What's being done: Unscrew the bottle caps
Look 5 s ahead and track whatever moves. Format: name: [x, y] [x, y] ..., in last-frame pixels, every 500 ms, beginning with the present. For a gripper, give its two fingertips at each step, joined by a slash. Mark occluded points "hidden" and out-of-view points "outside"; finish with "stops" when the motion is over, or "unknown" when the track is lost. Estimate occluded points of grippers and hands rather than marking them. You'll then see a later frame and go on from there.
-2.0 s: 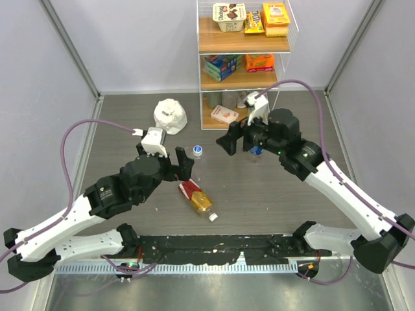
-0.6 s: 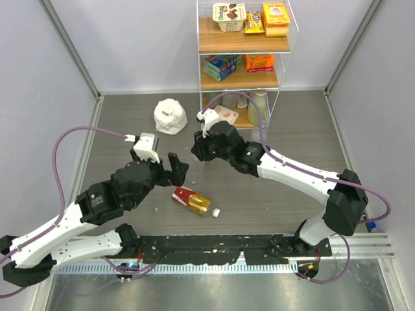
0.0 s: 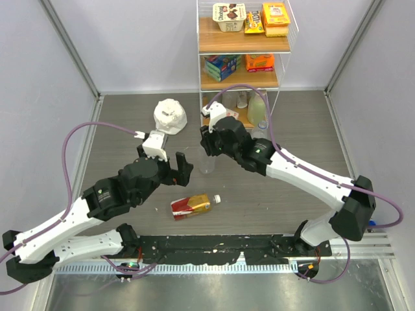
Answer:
clear plastic bottle: [207, 158] [220, 147] [217, 165] [218, 164] [218, 162] [217, 160] [215, 158] [217, 160] [220, 163] [221, 165] [221, 167]
robot's left gripper: [167, 159]/[192, 165] [189, 165]/[211, 177] [199, 167]/[219, 181] [206, 175]/[218, 184] [208, 177]/[216, 182] [205, 176]/[213, 181] [203, 175]/[212, 180] [203, 176]/[212, 180] [212, 178]/[219, 184] [219, 185]/[224, 192] [217, 183]/[223, 190]
robot's right gripper: [203, 142]/[210, 138] [222, 129]/[229, 125] [217, 143]/[222, 140] [222, 134]/[226, 133] [221, 132]/[229, 130] [213, 126]/[232, 123] [215, 129]/[226, 128] [215, 129]/[223, 128] [219, 131]/[224, 127] [219, 140]/[219, 133] [219, 135]/[226, 122]

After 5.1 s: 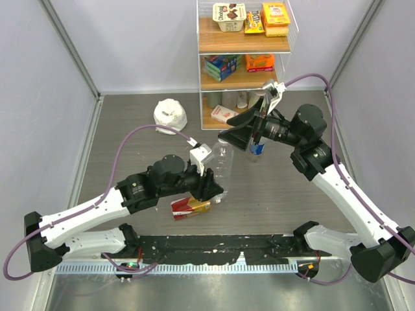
clear plastic bottle: [221, 167] [218, 160] [216, 157] [216, 159] [219, 163] [221, 167] [220, 167] [219, 164] [218, 159] stops
robot's left gripper: [216, 182]/[223, 189] [209, 178]/[217, 183] [206, 176]/[215, 181] [205, 176]/[214, 181] [209, 177]/[217, 182] [213, 181]/[220, 188] [217, 183]/[223, 190] [214, 181]/[221, 187] [207, 178]/[215, 183] [203, 179]/[212, 183] [202, 179]/[211, 183]
robot's right gripper: [219, 134]/[227, 121] [221, 124]/[236, 118] [208, 132]/[224, 129] [214, 130]/[221, 130] [214, 133]/[220, 130] [217, 139]/[219, 134] [218, 139]/[218, 134] [220, 125]/[227, 114] [214, 116]/[233, 117] [212, 125]/[232, 126] [214, 133]/[228, 133]

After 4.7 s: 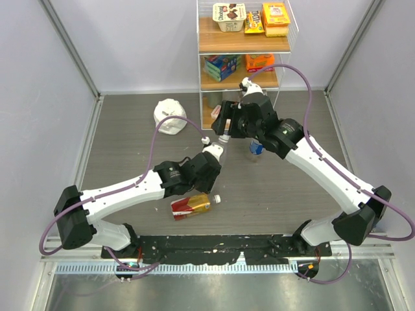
clear plastic bottle: [217, 159] [215, 158] [213, 158] [216, 164] [219, 168] [220, 167] [218, 163] stops
robot's left gripper: [203, 179]/[211, 183] [202, 178]/[211, 183] [201, 177]/[210, 182] [207, 180]/[215, 186] [215, 182]/[221, 189] [216, 181]/[222, 188] [212, 181]/[219, 187] [203, 179]/[212, 183] [202, 179]/[210, 184] [201, 180]/[209, 184] [206, 180]/[214, 184]
robot's right gripper: [213, 126]/[232, 128] [217, 135]/[224, 135] [212, 132]/[220, 132] [212, 134]/[215, 131] [214, 139]/[214, 133] [217, 135]/[218, 127] [220, 125]/[229, 116] [215, 126]/[230, 125] [216, 131]/[225, 132] [214, 136]/[219, 136] [212, 135]/[216, 134]

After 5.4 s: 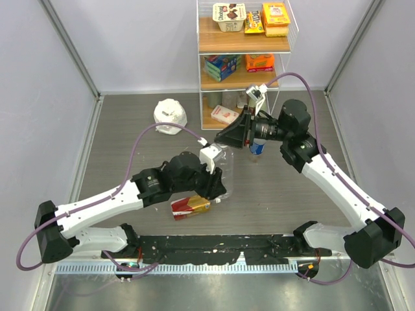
clear plastic bottle: [222, 168] [229, 179] [227, 178] [210, 166] [196, 159] [199, 160] [201, 161] [204, 163] [209, 165] [215, 167] [220, 170]
blue and white bottle cap: [220, 139] [224, 139] [223, 131] hidden hidden hidden hidden hidden hidden hidden hidden
robot's left gripper: [219, 185]/[226, 191] [226, 193]/[230, 200] [222, 195]/[227, 202] [203, 182]/[211, 187] [193, 174]/[201, 178] [194, 175]/[202, 180] [194, 176]/[203, 180] [202, 178]/[209, 183] [213, 185]/[219, 191] [217, 184]/[223, 190] [217, 185]/[223, 191]
robot's right gripper: [214, 140]/[215, 136] [218, 144]/[217, 138] [219, 133]/[220, 129] [225, 130]/[230, 128] [226, 141]/[232, 141] [226, 143]/[239, 143] [225, 135]/[243, 134] [216, 139]/[227, 132] [216, 146]/[217, 134] [215, 149]/[214, 141] [214, 146]/[214, 141]

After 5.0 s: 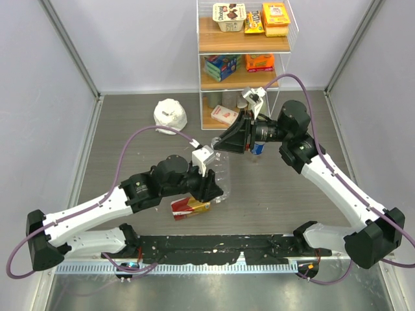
clear plastic bottle: [220, 170] [228, 164] [234, 158] [235, 153] [237, 153] [238, 152] [240, 153] stops
amber drink bottle with red label: [193, 206] [193, 206] [193, 206] [193, 206] [193, 206] [194, 206] [194, 205] [195, 204] [195, 196] [197, 175] [199, 169]
robot's left gripper: [217, 185]/[223, 191] [205, 171]/[223, 186] [189, 175]/[211, 186] [181, 186]/[202, 198] [183, 196]/[201, 211] [183, 200]/[200, 216] [182, 201]/[198, 217] [181, 204]/[196, 219] [184, 199]/[196, 210] [188, 176]/[203, 186] [192, 172]/[206, 183]
robot's right gripper: [214, 146]/[214, 141] [217, 144]/[219, 140] [233, 140]/[239, 137] [235, 132]/[241, 130] [234, 137]/[241, 135] [235, 139]/[243, 137] [233, 137]/[248, 132] [232, 136]/[250, 130] [231, 127]/[251, 122] [213, 131]/[228, 125] [199, 143]/[204, 139]

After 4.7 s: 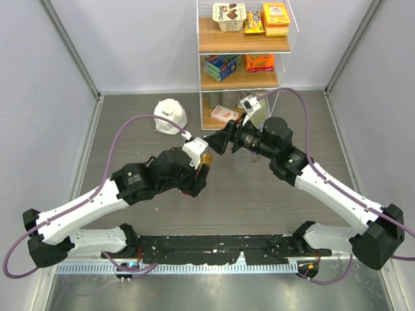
robot's left gripper: [190, 172]/[205, 183] [192, 171]/[207, 182] [184, 167]/[205, 182] [198, 170]/[213, 184] [204, 177]/[215, 189] [205, 178]/[213, 187] [197, 178]/[209, 185] [195, 178]/[208, 184] [196, 178]/[209, 183] stops
robot's right gripper: [203, 140]/[215, 133] [198, 141]/[202, 139] [201, 142]/[205, 138] [202, 145]/[205, 139] [205, 142]/[208, 136] [205, 141]/[214, 131] [204, 122]/[220, 117] [202, 130]/[219, 128] [201, 136]/[209, 135] [200, 136]/[206, 135] [196, 137]/[200, 134]

